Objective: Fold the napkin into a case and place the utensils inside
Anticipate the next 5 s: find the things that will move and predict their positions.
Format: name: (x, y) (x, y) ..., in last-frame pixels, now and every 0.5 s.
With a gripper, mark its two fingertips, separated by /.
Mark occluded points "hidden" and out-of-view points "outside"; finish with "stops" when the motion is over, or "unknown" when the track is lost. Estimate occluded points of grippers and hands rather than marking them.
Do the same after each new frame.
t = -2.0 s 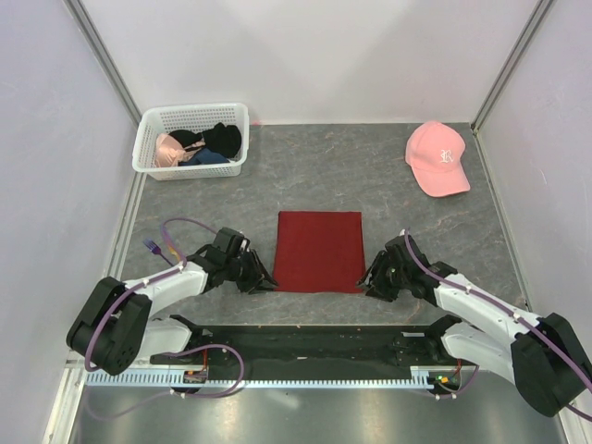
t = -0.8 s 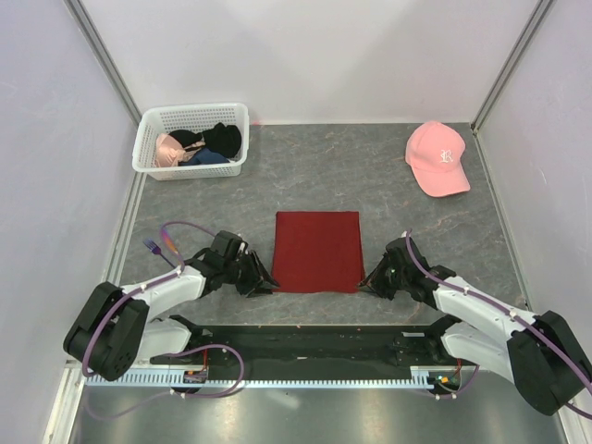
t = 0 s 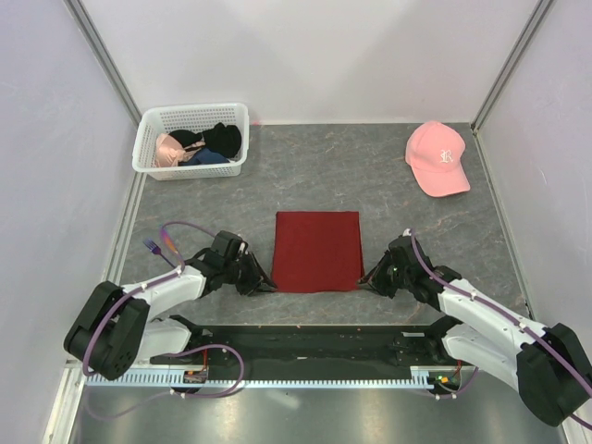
dark red napkin: (317, 252) (319, 250) (320, 226) (319, 217) (319, 226) (319, 239) (319, 245) (319, 247) (317, 250) stops
robot's left gripper: (274, 289)/(276, 287) (283, 251)/(283, 251) (287, 169)/(287, 169) (288, 140)/(288, 140) (287, 171)/(287, 171) (286, 243)/(286, 243) (285, 265)/(285, 265) (281, 275)/(281, 275) (279, 281)/(279, 281) (278, 286)/(278, 286) (277, 277)/(277, 277)
robot's right gripper: (357, 284)/(357, 284) (356, 242)/(356, 242) (361, 164)/(361, 164) (357, 149)/(357, 149) (356, 171)/(356, 171) (356, 235)/(356, 235) (363, 251)/(363, 251) (365, 268)/(365, 268) (364, 272)/(364, 272) (363, 279)/(363, 279) (364, 268)/(364, 268)

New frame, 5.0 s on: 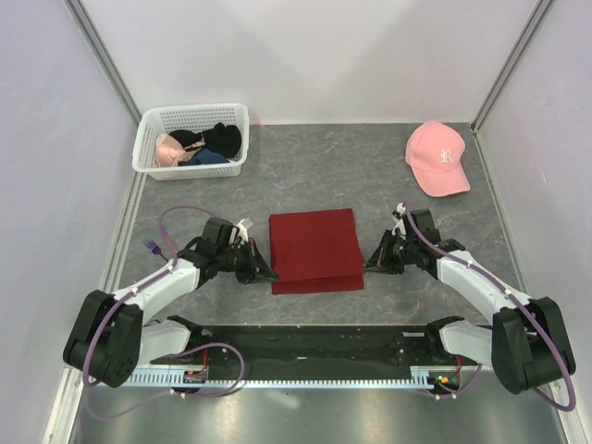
robot's left gripper: (277, 277)/(277, 277) (276, 284)/(276, 284) (274, 290)/(274, 290) (268, 289)/(273, 287) (292, 273)/(292, 273) (287, 294)/(287, 294) (284, 293)/(284, 293) (284, 293)/(284, 293) (281, 294)/(281, 294) (287, 251)/(287, 251) (273, 245)/(273, 245)
robot's right gripper: (364, 268)/(364, 268) (363, 278)/(363, 278) (362, 282)/(362, 282) (360, 282)/(361, 283) (356, 263)/(369, 267) (358, 276)/(361, 277) (290, 229)/(290, 230) (266, 228)/(266, 228) (256, 214)/(256, 214) (303, 195)/(303, 195) (329, 221)/(329, 221)

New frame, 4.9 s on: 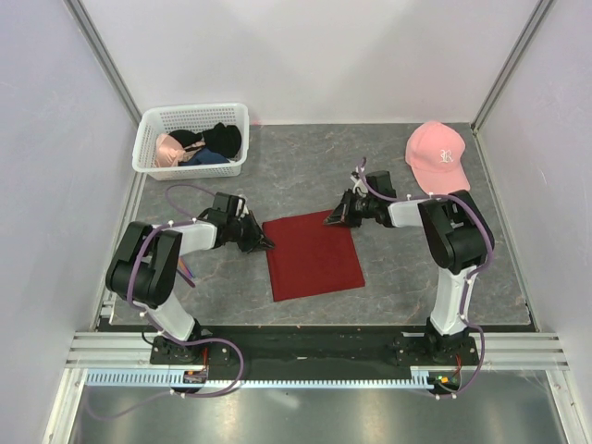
robot's left gripper: (273, 246)/(273, 246) (285, 248)/(285, 248) (287, 265)/(287, 265) (287, 265)/(287, 265) (286, 267)/(286, 267) (284, 273)/(284, 273) (284, 274)/(284, 274) (284, 274)/(284, 274) (283, 276)/(283, 276) (283, 279)/(283, 279) (282, 282)/(282, 282)
robot's right gripper: (325, 223)/(325, 223) (343, 226)/(349, 228) (361, 273)/(367, 274) (359, 279)/(364, 280) (360, 281)/(360, 281) (357, 278)/(358, 278) (355, 279)/(356, 279) (355, 282)/(356, 282) (351, 280)/(355, 280) (350, 277)/(352, 277) (351, 279)/(351, 279)

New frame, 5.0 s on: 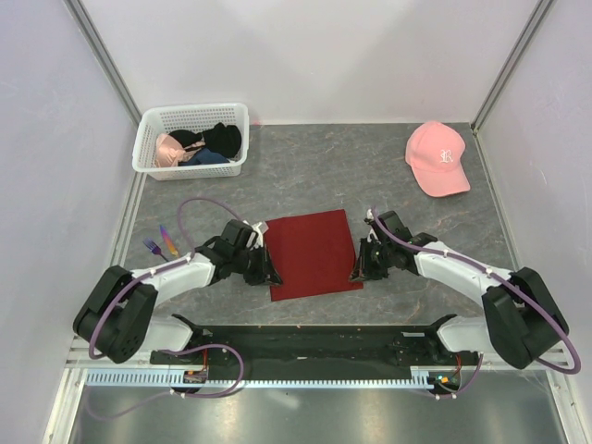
robot's left gripper: (282, 282)/(282, 282) (276, 292)/(276, 292) (275, 297)/(275, 297) (275, 297)/(275, 297) (265, 284)/(267, 283) (275, 280)/(275, 280) (276, 288)/(276, 287) (276, 286)/(277, 286) (276, 286)/(277, 286) (276, 286)/(277, 286) (274, 290)/(275, 290)
robot's right gripper: (351, 279)/(351, 279) (321, 259)/(321, 259) (280, 234)/(280, 234) (266, 230)/(266, 230) (259, 222)/(266, 224) (304, 211)/(309, 212) (324, 218)/(325, 219) (335, 217)/(341, 219) (330, 212)/(340, 216) (331, 212)/(336, 214) (333, 214)/(340, 217)

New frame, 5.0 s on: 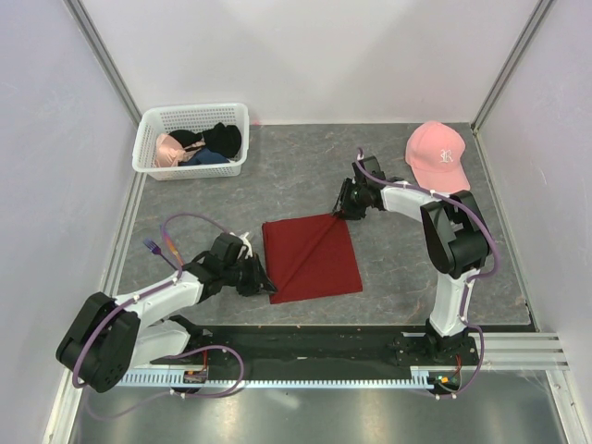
dark red napkin: (311, 259) (311, 259) (311, 260) (313, 260) (312, 260) (311, 260) (311, 259) (312, 257) (313, 257) (313, 257) (338, 254)
robot's left gripper: (275, 290)/(276, 290) (275, 291)/(276, 290) (276, 296)/(276, 296) (279, 282)/(280, 282) (275, 299)/(275, 299) (280, 282)/(280, 282) (289, 275)/(289, 275) (287, 275)/(288, 275) (243, 237)/(245, 236) (245, 243)/(248, 241) (251, 243)/(255, 240)
robot's right gripper: (333, 214)/(340, 217) (333, 216)/(340, 219) (336, 222)/(336, 222) (333, 218)/(343, 220) (309, 249)/(310, 249) (311, 244)/(315, 244) (333, 217)/(336, 218) (336, 214)/(342, 215) (294, 232)/(306, 229) (293, 269)/(295, 269) (326, 273)/(334, 270)

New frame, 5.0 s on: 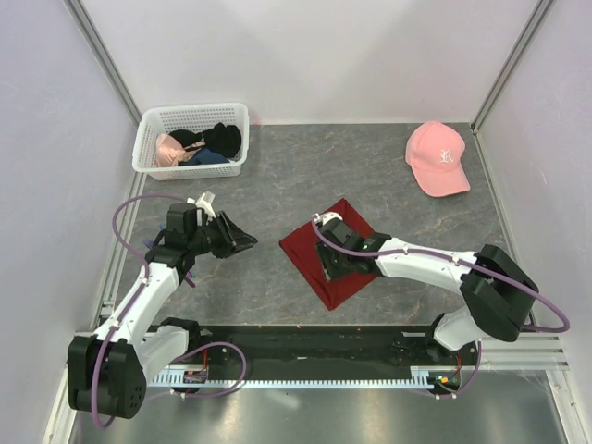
dark red napkin: (339, 253) (339, 253) (339, 253) (340, 254) (340, 254) (340, 253) (328, 250) (273, 248) (196, 243) (232, 258) (271, 267)
robot's left gripper: (252, 243)/(256, 240) (254, 248)/(258, 245) (255, 254)/(262, 248) (274, 254)/(286, 247) (279, 254)/(292, 246) (286, 250)/(294, 244) (283, 241)/(283, 241) (248, 217)/(248, 217) (183, 200)/(183, 200) (268, 226)/(268, 226) (308, 229)/(308, 229)
robot's right gripper: (324, 274)/(333, 270) (317, 293)/(327, 287) (317, 299)/(327, 292) (320, 295)/(320, 295) (319, 289)/(319, 289) (319, 288)/(319, 288) (314, 285)/(314, 285) (268, 278)/(268, 278) (181, 276)/(181, 276) (268, 288)/(268, 288) (304, 288)/(304, 288)

